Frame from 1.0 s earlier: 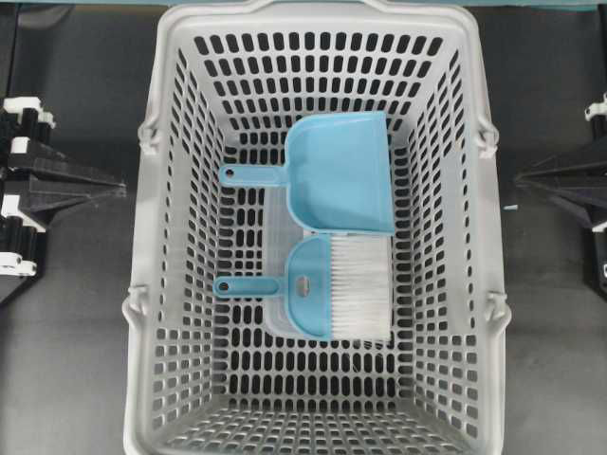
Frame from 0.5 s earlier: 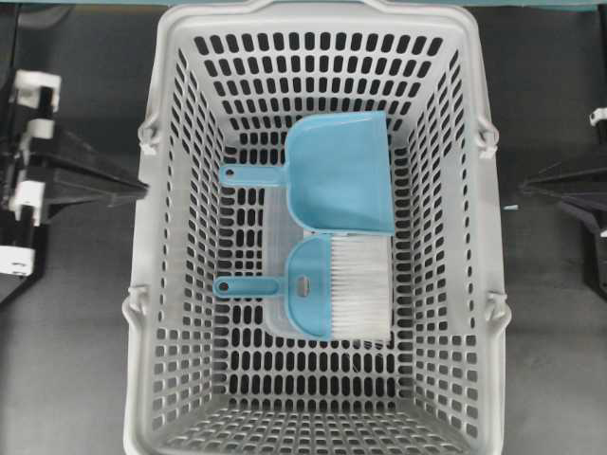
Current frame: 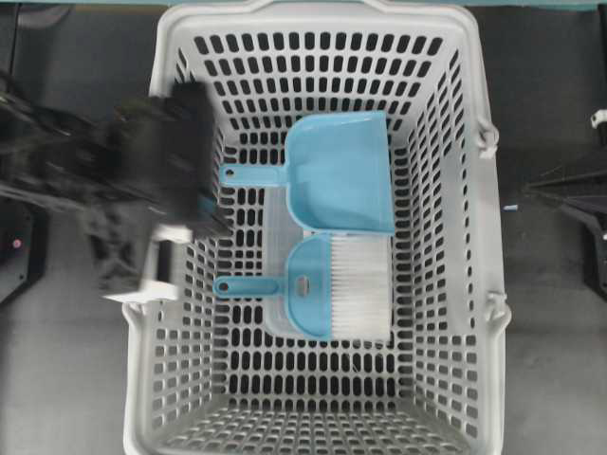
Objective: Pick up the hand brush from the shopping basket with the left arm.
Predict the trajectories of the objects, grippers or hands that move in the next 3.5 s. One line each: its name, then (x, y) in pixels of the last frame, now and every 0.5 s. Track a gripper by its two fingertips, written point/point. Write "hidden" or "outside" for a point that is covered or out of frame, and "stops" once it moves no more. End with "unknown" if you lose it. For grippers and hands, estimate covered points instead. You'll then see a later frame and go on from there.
robot's left gripper: (226, 225)/(226, 232) (254, 247)/(253, 261) (274, 235)/(269, 307) (272, 247)/(274, 313) (273, 251)/(273, 314) (275, 270)/(276, 296) (280, 269)/(280, 295) (285, 267)/(282, 296)
robot's right gripper: (545, 204)/(544, 189) (538, 239)/(530, 172) (543, 245)/(533, 164) stops

